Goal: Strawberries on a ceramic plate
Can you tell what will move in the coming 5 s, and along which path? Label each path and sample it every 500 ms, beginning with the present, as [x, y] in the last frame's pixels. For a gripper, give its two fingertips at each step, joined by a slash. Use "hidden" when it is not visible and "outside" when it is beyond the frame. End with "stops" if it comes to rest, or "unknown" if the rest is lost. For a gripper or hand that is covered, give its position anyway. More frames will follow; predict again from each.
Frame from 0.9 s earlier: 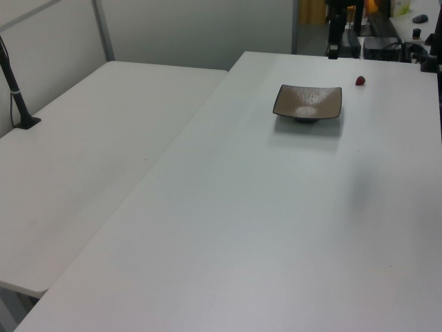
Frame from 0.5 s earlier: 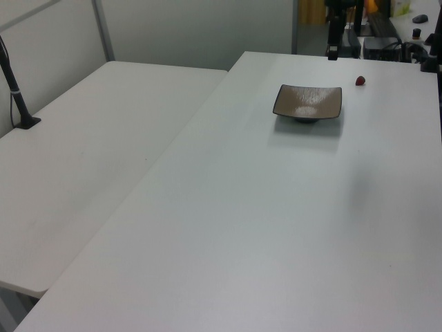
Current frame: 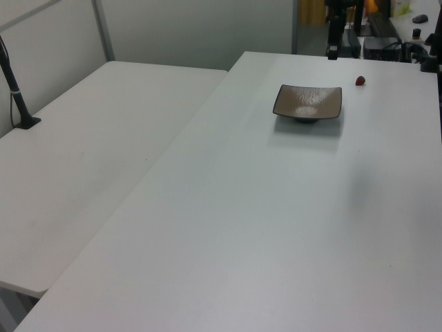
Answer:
red strawberry: [360, 81] [360, 81] [360, 81] [360, 81] [360, 81] [360, 81] [360, 81] [360, 81] [360, 82] [363, 77] [363, 61]
gripper: [337, 48]/[333, 60] [333, 41]/[342, 52] [344, 31]/[359, 41] [352, 36]/[363, 45] [350, 49]/[358, 60] [350, 60]/[355, 72] [356, 68]/[359, 82] [359, 74]/[363, 88] [359, 81]/[362, 90] [361, 79]/[363, 84] [364, 63]/[367, 67]

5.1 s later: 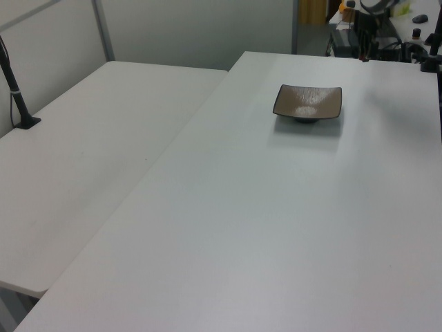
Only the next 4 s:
red strawberry: [363, 57] [339, 53] [319, 66] [308, 90] [306, 104] [305, 108] stops
gripper: [363, 58]/[366, 63] [338, 54]/[339, 58] [318, 70]/[318, 74] [307, 91]/[307, 96] [304, 106]/[303, 110] [304, 93]/[302, 106] [326, 44]/[323, 55] [343, 29]/[338, 39] [333, 46]/[329, 57]

